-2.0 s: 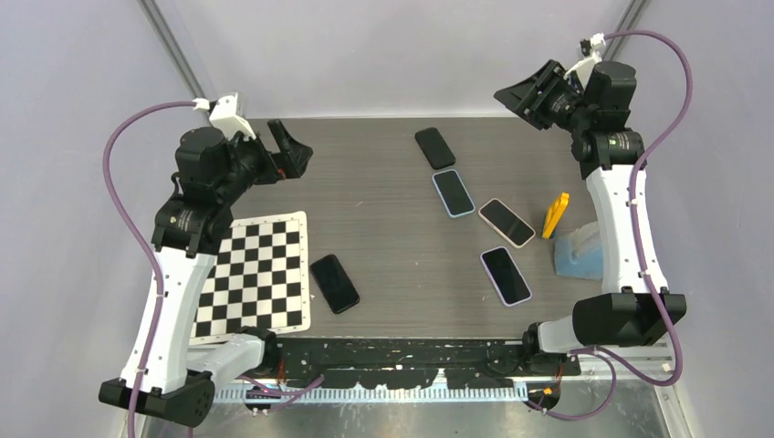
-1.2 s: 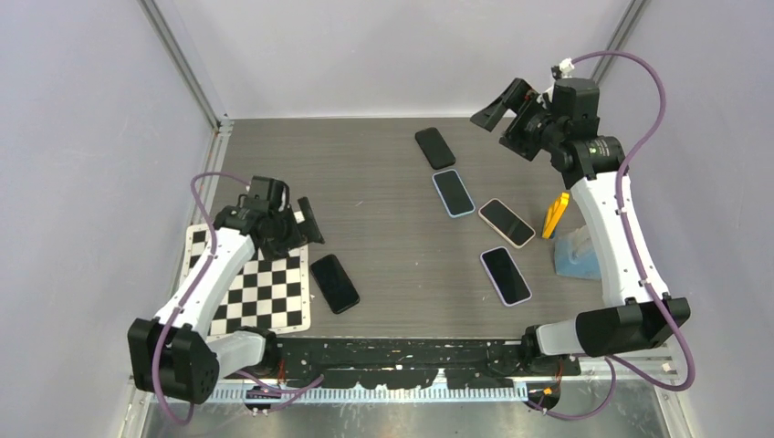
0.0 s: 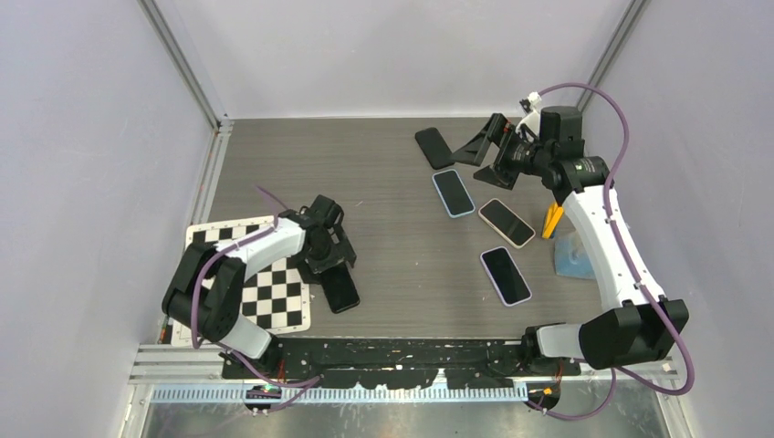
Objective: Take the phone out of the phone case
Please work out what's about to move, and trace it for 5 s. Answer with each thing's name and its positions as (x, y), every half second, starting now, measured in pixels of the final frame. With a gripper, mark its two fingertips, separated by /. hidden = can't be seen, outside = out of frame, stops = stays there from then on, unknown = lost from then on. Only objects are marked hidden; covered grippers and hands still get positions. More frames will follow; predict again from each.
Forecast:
black phone in dark case: (337, 284) (340, 283) (346, 272) (349, 267) (351, 266) (352, 262) (361, 236) (362, 218) (367, 215) (369, 212) (380, 175)
robot's left gripper: (320, 280)/(351, 265) (325, 276)/(351, 269) (330, 267)/(355, 260) (330, 258)/(363, 250) (335, 259)/(366, 253) (336, 257)/(361, 253) (347, 227)/(372, 220) (346, 206)/(370, 196) (350, 204)/(373, 192) (354, 203)/(376, 191) (328, 168)/(357, 155)
robot's right gripper: (454, 157)/(476, 174) (450, 172)/(472, 188) (440, 176)/(461, 190) (443, 181)/(466, 198) (443, 184)/(467, 202) (436, 197)/(453, 208) (404, 224)/(426, 229) (378, 221)/(397, 223) (363, 216)/(384, 216) (366, 218)/(368, 218) (386, 188)/(388, 189)

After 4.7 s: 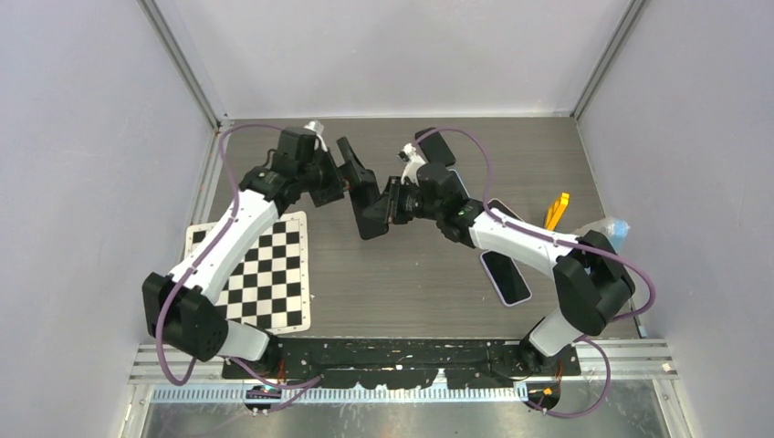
black phone in dark case: (368, 205) (392, 147) (378, 142) (368, 154) (368, 150) (369, 143) (368, 146) (367, 146) (364, 143) (362, 137) (360, 135)
robot's left gripper: (343, 193)/(372, 177) (339, 143)/(366, 136) (369, 117)/(379, 108) (378, 128)/(383, 118) (378, 135)/(383, 127) (378, 137)/(381, 132) (377, 139)/(380, 135) (375, 133)/(376, 132) (370, 127)/(371, 125) (358, 120)/(359, 117) (355, 117)/(355, 115)
robot's right gripper: (367, 211)/(370, 211) (387, 156)/(389, 157) (372, 152)/(373, 152) (366, 163)/(367, 164) (365, 152)/(366, 153) (364, 154)/(364, 155) (363, 159)/(364, 160) (362, 160)/(362, 161) (373, 152)/(377, 162) (369, 156)/(375, 165) (368, 154)/(371, 159)

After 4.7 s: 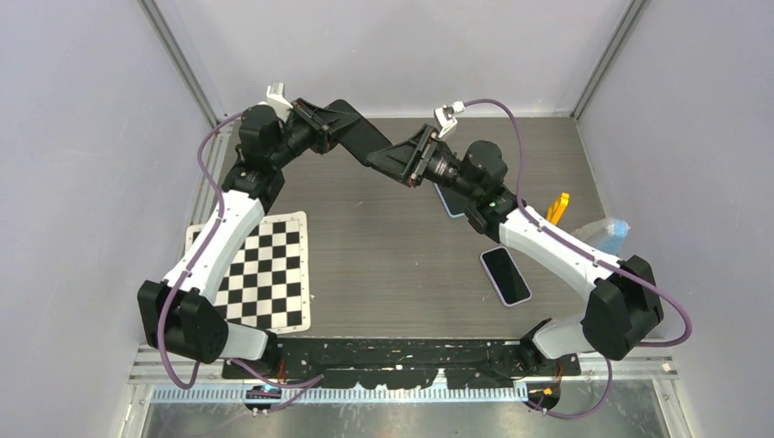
black phone in dark case: (360, 134) (359, 135) (358, 135) (356, 135) (358, 147) (356, 151) (354, 154) (356, 158) (353, 156) (351, 143) (351, 139)
robot's left gripper: (356, 118)/(356, 115) (354, 117)/(355, 115) (354, 120)/(354, 117) (352, 125)/(352, 122) (359, 140)/(359, 136) (354, 139)/(354, 136) (359, 139)/(360, 138) (363, 142)/(364, 141) (361, 139)/(362, 139) (358, 126)/(359, 125) (357, 122)/(358, 120)
robot's right gripper: (368, 156)/(373, 163) (367, 155)/(368, 158) (363, 158)/(366, 161) (364, 163)/(365, 163) (374, 176)/(374, 176) (387, 174)/(402, 170) (388, 174)/(392, 172) (384, 182)/(387, 180) (382, 181)/(382, 181) (385, 165)/(385, 165) (396, 159)/(397, 159)

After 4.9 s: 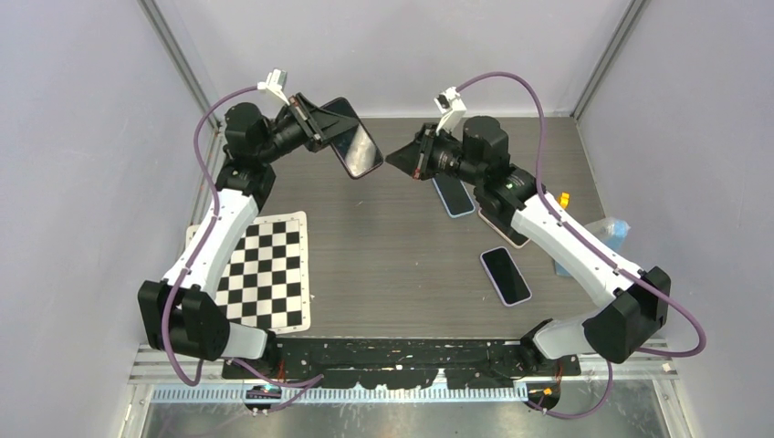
black phone in dark case: (351, 138) (351, 145) (351, 152) (351, 157) (350, 153) (350, 149) (348, 147) (348, 148) (351, 140) (353, 133) (353, 133)
robot's left gripper: (356, 122)/(357, 120) (357, 116)/(357, 114) (358, 125)/(358, 123) (348, 150)/(348, 146) (346, 140)/(345, 137) (346, 137)/(345, 133) (346, 136)/(345, 132) (346, 138)/(345, 134) (348, 137)/(347, 133) (350, 118)/(349, 114) (351, 119)/(349, 115)
robot's right gripper: (392, 158)/(392, 158) (409, 183)/(418, 184) (387, 174)/(396, 168) (385, 156)/(393, 162) (381, 159)/(386, 166) (380, 158)/(384, 164) (378, 156)/(382, 161) (377, 153)/(382, 160) (379, 155)/(381, 158) (388, 179)/(389, 180) (375, 158)/(383, 166)

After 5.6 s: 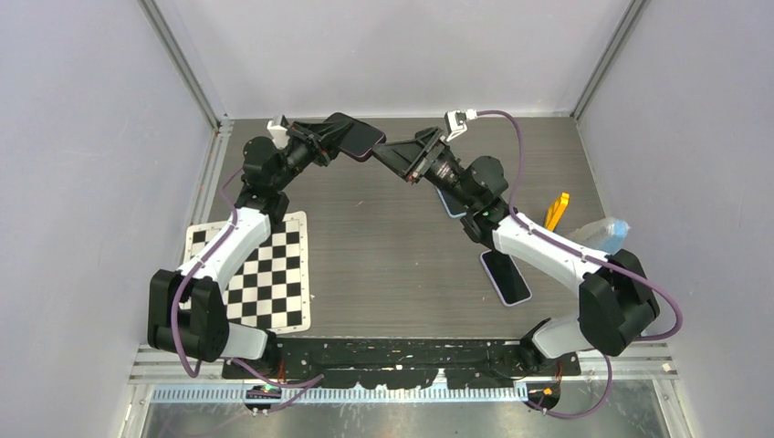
black phone in dark case: (354, 137) (347, 133) (354, 127) (356, 128) (354, 127) (351, 127) (346, 125) (342, 123) (343, 121) (369, 136) (355, 132)
robot's left gripper: (352, 124)/(350, 121) (346, 121)/(344, 118) (352, 113)/(350, 110) (352, 114)/(350, 111) (351, 114)/(350, 110) (352, 116)/(351, 113) (345, 114)/(344, 110) (341, 109)/(340, 106) (338, 108)/(336, 105) (363, 117)/(362, 114) (354, 116)/(353, 113)
robot's right gripper: (374, 146)/(375, 151) (372, 149)/(372, 149) (373, 172)/(377, 177) (367, 155)/(369, 161) (367, 155)/(368, 160) (369, 151)/(369, 152) (366, 147)/(366, 147) (365, 146)/(366, 146) (364, 145)/(364, 145) (378, 192)/(383, 196) (370, 160)/(381, 164)

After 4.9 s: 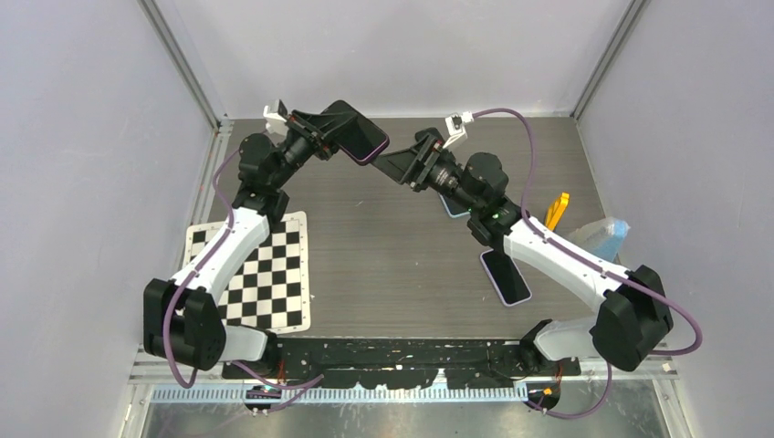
robot's right gripper: (372, 159)/(383, 164) (366, 164)/(373, 166) (366, 176)/(372, 172) (368, 163)/(369, 163) (368, 159)/(369, 160) (367, 154)/(368, 155) (367, 150)/(367, 150) (368, 152)/(368, 152) (370, 157)/(371, 158) (387, 155)/(396, 158) (389, 152)/(389, 152)

